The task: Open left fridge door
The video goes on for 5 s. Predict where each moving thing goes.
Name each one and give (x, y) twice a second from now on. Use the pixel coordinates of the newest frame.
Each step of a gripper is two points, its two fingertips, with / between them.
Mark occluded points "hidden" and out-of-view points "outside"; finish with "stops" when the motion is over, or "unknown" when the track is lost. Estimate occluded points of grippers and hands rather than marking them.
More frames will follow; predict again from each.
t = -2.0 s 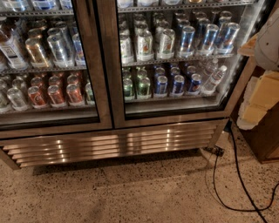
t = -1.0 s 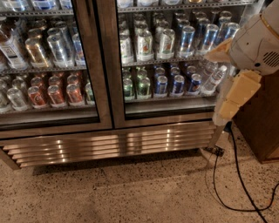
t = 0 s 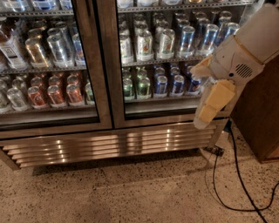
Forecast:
robot gripper: (191, 71)/(198, 126) (175, 87)/(186, 132) (165, 94)/(180, 133) (157, 98)/(183, 137) (150, 101)/(185, 141) (148, 99)/(179, 139) (146, 97)/(172, 137) (149, 96)/(168, 139) (151, 95)/(164, 140) (146, 89)/(160, 134) (140, 79)/(156, 130)

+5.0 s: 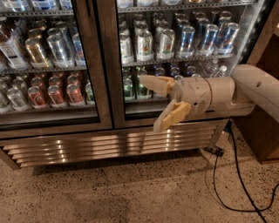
steel-framed glass fridge door: (51, 65) (58, 65) (60, 70) (63, 74) (71, 75) (71, 77) (71, 77) (71, 77) (71, 77) (71, 77) (79, 75)
robot gripper: (140, 79)/(156, 130) (135, 65)/(151, 127) (135, 65)/(151, 127) (134, 66)/(149, 127) (133, 66)/(149, 127) (134, 56)/(150, 121) (136, 46)/(147, 114) (137, 46)/(141, 113) (137, 44)/(133, 112) (135, 34)/(125, 86) (139, 29)/(124, 75)

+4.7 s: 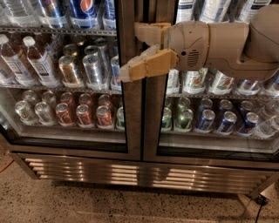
steel-framed glass fridge door: (71, 77) (83, 74) (86, 73) (80, 74) (73, 72) stops
robot gripper: (135, 30)/(123, 77) (142, 28)/(125, 74) (144, 28)/(123, 62) (141, 27)/(123, 47) (131, 33)/(122, 43) (123, 40)/(121, 43) (122, 40)/(120, 44) (123, 38)/(117, 52) (129, 29)/(116, 58) (137, 19)/(117, 58) (139, 12)/(115, 50)

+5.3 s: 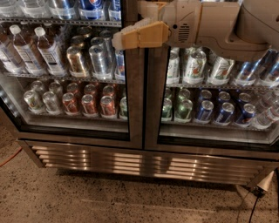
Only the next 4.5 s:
steel-framed glass fridge door: (73, 70) (77, 69) (88, 65) (88, 65) (88, 65) (88, 65) (88, 65) (86, 64) (84, 64) (71, 68)
robot gripper: (138, 7)/(114, 42) (141, 21)/(118, 51) (147, 24)/(120, 52) (147, 24)/(119, 50) (146, 24)/(118, 42) (145, 24)/(125, 36) (144, 24)/(128, 34) (132, 28)/(126, 34) (125, 31)/(123, 35) (124, 32)/(122, 35)

